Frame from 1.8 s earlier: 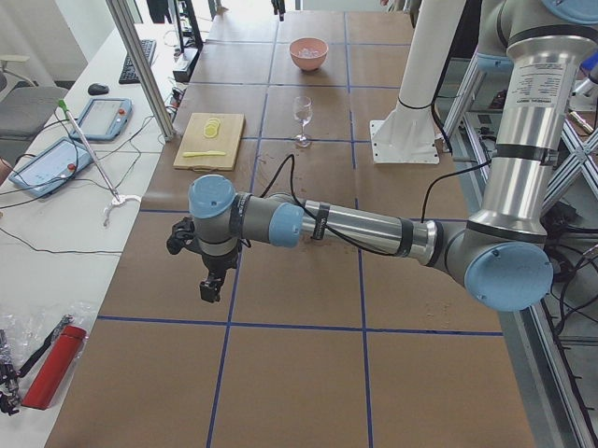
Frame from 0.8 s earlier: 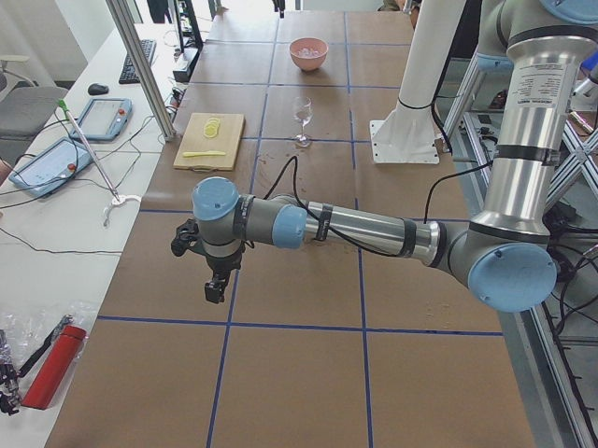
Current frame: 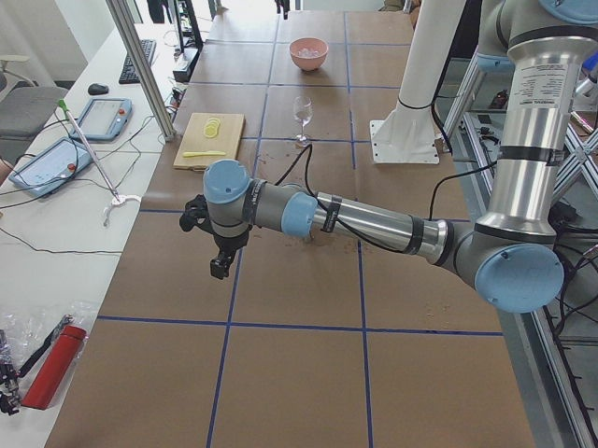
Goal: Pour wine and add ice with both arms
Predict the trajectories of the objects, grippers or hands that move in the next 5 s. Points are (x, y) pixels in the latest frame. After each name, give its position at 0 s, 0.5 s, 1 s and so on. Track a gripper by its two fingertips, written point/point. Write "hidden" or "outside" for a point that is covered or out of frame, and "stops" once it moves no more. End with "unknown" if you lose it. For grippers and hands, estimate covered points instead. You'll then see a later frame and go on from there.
robot's left gripper: (226, 274)/(243, 246) (239, 267)/(257, 242) (269, 275)/(285, 253) (295, 269)/(309, 246) (304, 258)/(316, 239) (314, 253)/(325, 232) (317, 246)/(326, 225) (315, 241)/(322, 219) (311, 241)/(317, 220) (306, 238)/(312, 218) (305, 240)/(310, 224)

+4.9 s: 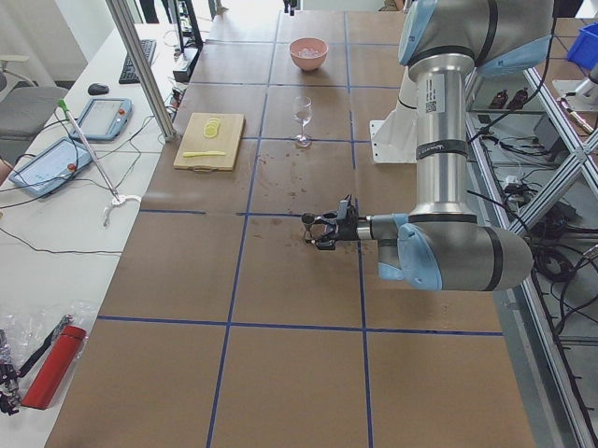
steel jigger: (307, 228) (307, 228) (306, 228) (305, 227) (304, 216) (301, 188) (299, 149) (297, 125) (297, 116) (296, 107) (294, 104)
robot's left gripper: (305, 240)/(310, 223) (304, 241)/(308, 226) (303, 234)/(305, 229) (303, 231)/(304, 227) (301, 226)/(302, 221) (298, 190)/(300, 186) (294, 149)/(296, 146) (292, 124)/(295, 121) (292, 114)/(294, 113) (292, 110)/(294, 110) (290, 106)/(292, 108)

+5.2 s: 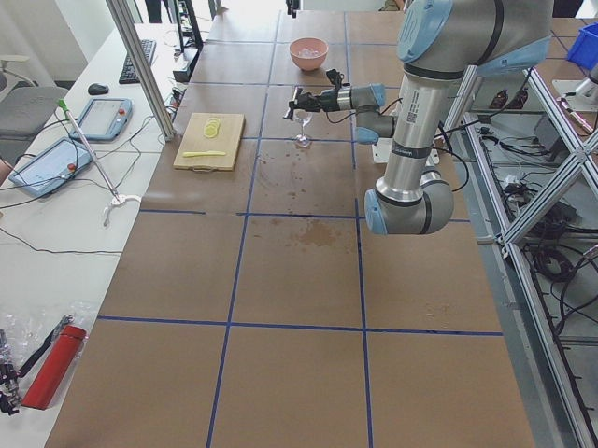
steel jigger: (293, 104) (293, 107) (294, 107) (295, 105) (296, 103) (294, 100) (293, 106) (294, 133) (296, 178) (300, 207) (302, 227)
robot's left gripper: (289, 106)/(291, 108) (290, 110)/(291, 113) (289, 109)/(291, 113) (289, 108)/(291, 112) (289, 105)/(291, 110) (289, 97)/(290, 101) (288, 106)/(290, 108) (289, 139)/(291, 138) (291, 183)/(293, 179) (299, 218)/(302, 213) (301, 235)/(303, 230)

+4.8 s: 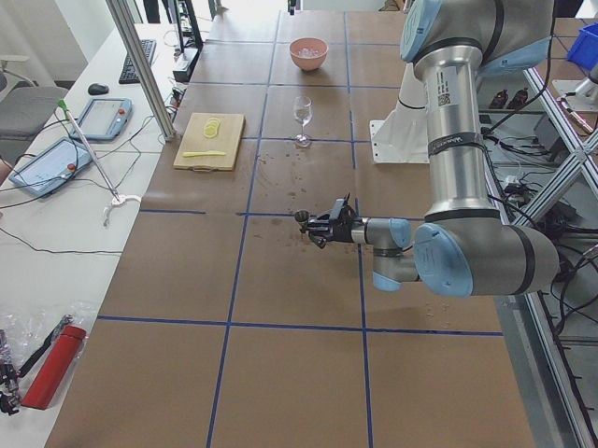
steel jigger: (302, 225) (303, 230) (304, 236) (305, 238) (307, 238) (310, 238) stops
robot's left gripper: (301, 230)/(303, 225) (301, 238)/(304, 233) (304, 242)/(306, 237) (305, 243)/(307, 239) (306, 243)/(308, 239) (305, 246)/(310, 236) (305, 249)/(314, 231) (315, 247)/(325, 230) (323, 257)/(333, 240) (325, 274)/(337, 257) (307, 283)/(322, 265)

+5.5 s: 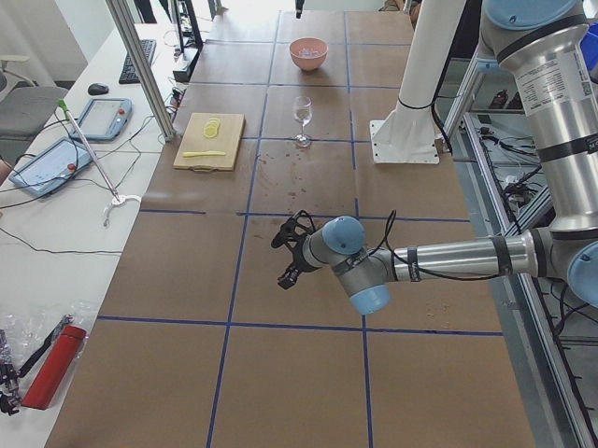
clear ice cube: (305, 53) (305, 53) (305, 53) (305, 53) (305, 53) (305, 53) (307, 66) (310, 81) (311, 90) (308, 92) (306, 94)
robot's left gripper: (281, 280)/(296, 258) (278, 282)/(290, 256) (277, 276)/(288, 249) (276, 274)/(287, 246) (276, 271)/(287, 243) (276, 268)/(287, 241) (276, 265)/(288, 238) (276, 263)/(288, 236) (275, 263)/(287, 236) (269, 264)/(281, 237) (269, 263)/(281, 236)
robot's right gripper: (299, 21)/(301, 17) (306, 33)/(309, 26) (306, 49)/(309, 40) (305, 58)/(309, 49) (306, 57)/(308, 53) (305, 55)/(306, 52) (301, 50)/(302, 49) (302, 73)/(305, 72) (314, 94)/(316, 93) (312, 95)/(315, 95) (306, 95)/(309, 94)

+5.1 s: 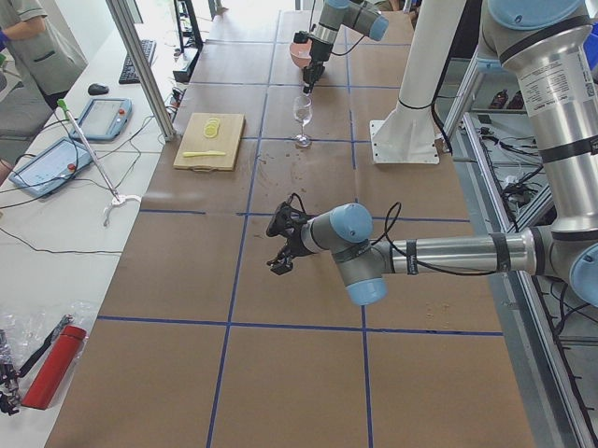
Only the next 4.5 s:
clear ice cube: (306, 94) (304, 103) (303, 111) stops
robot's left gripper: (270, 264)/(282, 237) (274, 266)/(286, 239) (273, 269)/(285, 242) (271, 282)/(284, 257) (265, 289)/(279, 263) (269, 283)/(285, 258) (278, 285)/(292, 258) (269, 287)/(284, 260) (251, 298)/(267, 269) (262, 310)/(278, 280)
robot's right gripper: (306, 95)/(308, 95) (302, 97)/(308, 95) (299, 79)/(309, 76) (290, 54)/(298, 48) (280, 28)/(284, 20) (276, 14)/(277, 5) stops

